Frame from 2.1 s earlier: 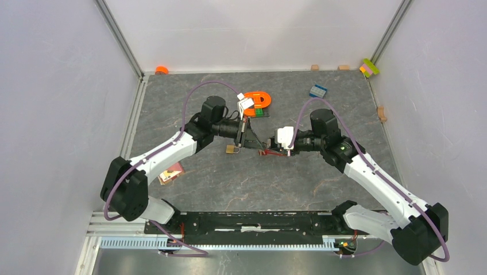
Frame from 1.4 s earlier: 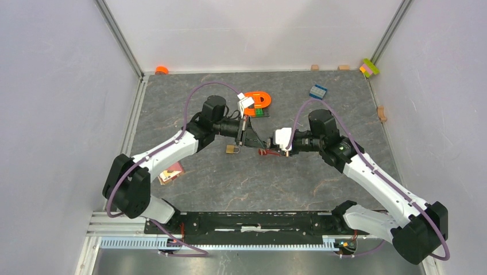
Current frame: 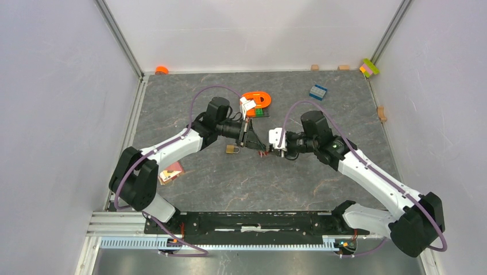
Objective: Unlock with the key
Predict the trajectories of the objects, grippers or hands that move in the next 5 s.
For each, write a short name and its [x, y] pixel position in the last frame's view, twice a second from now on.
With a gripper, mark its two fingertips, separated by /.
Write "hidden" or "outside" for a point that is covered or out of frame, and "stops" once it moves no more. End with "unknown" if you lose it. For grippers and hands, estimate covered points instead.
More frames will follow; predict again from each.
robot's left gripper: [266, 149]/[266, 149] [266, 151]/[266, 151] [266, 153]/[266, 153] [269, 146]/[269, 146] [269, 150]/[269, 150] [271, 154]/[271, 154] [272, 160]/[272, 160] [273, 157]/[273, 158] [268, 148]/[270, 153] [265, 150]/[267, 153] [267, 153]/[267, 153]

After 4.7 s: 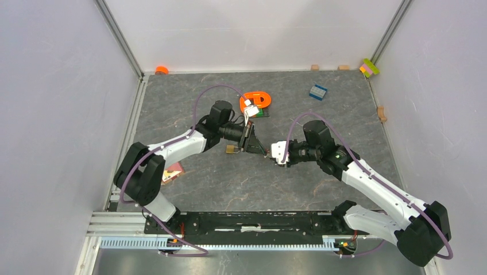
robot's left gripper: [266, 152]/[267, 153] [268, 153]/[268, 153] [271, 153]/[271, 153] [272, 156]/[272, 156] [270, 158]/[270, 158] [267, 163]/[267, 163] [264, 161]/[263, 167] [261, 143]/[264, 159] [268, 152]/[274, 155] [272, 151]/[276, 152] [277, 151]/[278, 151]

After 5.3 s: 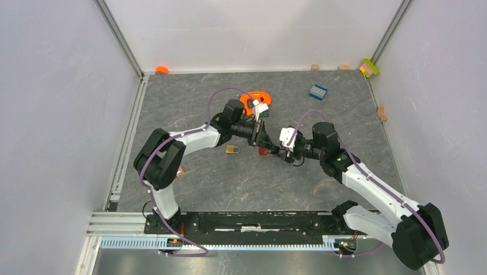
black cable padlock: [287, 156] [276, 156] [278, 155] [278, 152] [277, 150] [277, 149] [276, 149] [274, 149] [272, 150] [272, 152] [274, 156]
robot's left gripper: [275, 149]/[276, 149] [265, 149]/[265, 151] [265, 150]/[265, 152] [268, 147]/[268, 148] [270, 145]/[271, 146] [268, 145]/[270, 145] [266, 143]/[267, 143] [259, 138]/[260, 138] [260, 139]/[262, 140] [262, 140]/[263, 140] [263, 146]/[264, 146]
robot's right gripper: [274, 153]/[278, 137] [279, 150]/[280, 143] [273, 161]/[275, 145] [270, 158]/[272, 147] [275, 151]/[275, 150] [275, 153]/[275, 149] [273, 152]/[274, 147] [280, 160]/[281, 151] [274, 150]/[276, 138] [269, 146]/[269, 146] [269, 154]/[269, 154]

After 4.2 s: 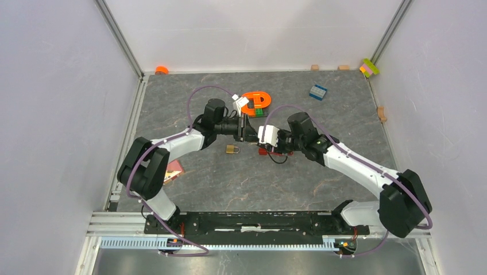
robot's left gripper: [262, 140]/[263, 140] [262, 142]/[263, 142] [265, 149]/[267, 149] [265, 148]/[266, 148] [264, 140]/[265, 140] [257, 139]/[259, 138] stops
robot's right gripper: [271, 147]/[272, 138] [269, 149]/[269, 149] [271, 156]/[271, 156] [272, 156]/[272, 156] [274, 145]/[274, 145] [276, 145]/[279, 133] [265, 151]/[270, 130] [259, 154]/[263, 135] [260, 145]/[261, 139] [261, 145]/[262, 138] [265, 152]/[265, 145]

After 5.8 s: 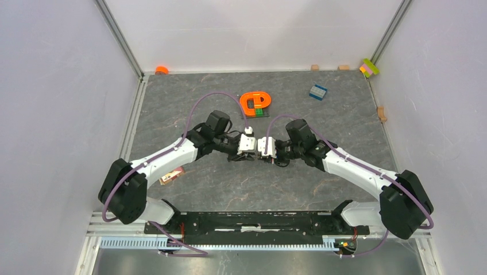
robot's left gripper: [255, 155]/[254, 159] [257, 154]/[257, 156] [257, 160]/[257, 160] [256, 156]/[254, 162] [249, 140]/[251, 154] [259, 148]/[262, 152] [262, 149]/[267, 149] stops
robot's right gripper: [265, 160]/[264, 152] [265, 160]/[264, 153] [265, 164]/[264, 157] [264, 165]/[264, 158] [265, 160]/[265, 152] [265, 153]/[266, 145] [266, 152]/[267, 145] [267, 152]/[268, 145] [268, 152]/[269, 143] [271, 153]/[273, 143] [271, 149]/[271, 149]

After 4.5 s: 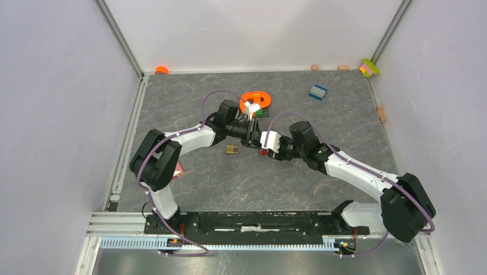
black cable padlock: [275, 150] [275, 150] [274, 150] [271, 149] [267, 147] [265, 146] [264, 150] [265, 155] [265, 150] [272, 146] [270, 150]
small silver keys: hidden hidden [255, 150] [250, 148] [248, 144] [246, 142] [244, 143] [245, 149] [246, 144] [255, 137] [255, 143]
robot's left gripper: [268, 149]/[270, 148] [265, 147]/[267, 146] [261, 145]/[262, 144] [256, 143]/[259, 142] [249, 136]/[251, 136] [254, 138]/[256, 138] [255, 139]/[257, 138] [254, 144]/[256, 143] [252, 139]/[254, 138] [245, 130]/[246, 129] [247, 125]/[252, 124]
robot's right gripper: [271, 153]/[273, 144] [271, 149]/[271, 149] [267, 150]/[267, 148] [266, 155]/[266, 146] [270, 158]/[270, 149] [264, 146]/[265, 138] [261, 145]/[261, 145] [262, 151]/[262, 151] [264, 143]/[264, 143] [271, 138]/[271, 138] [269, 141]/[269, 141]

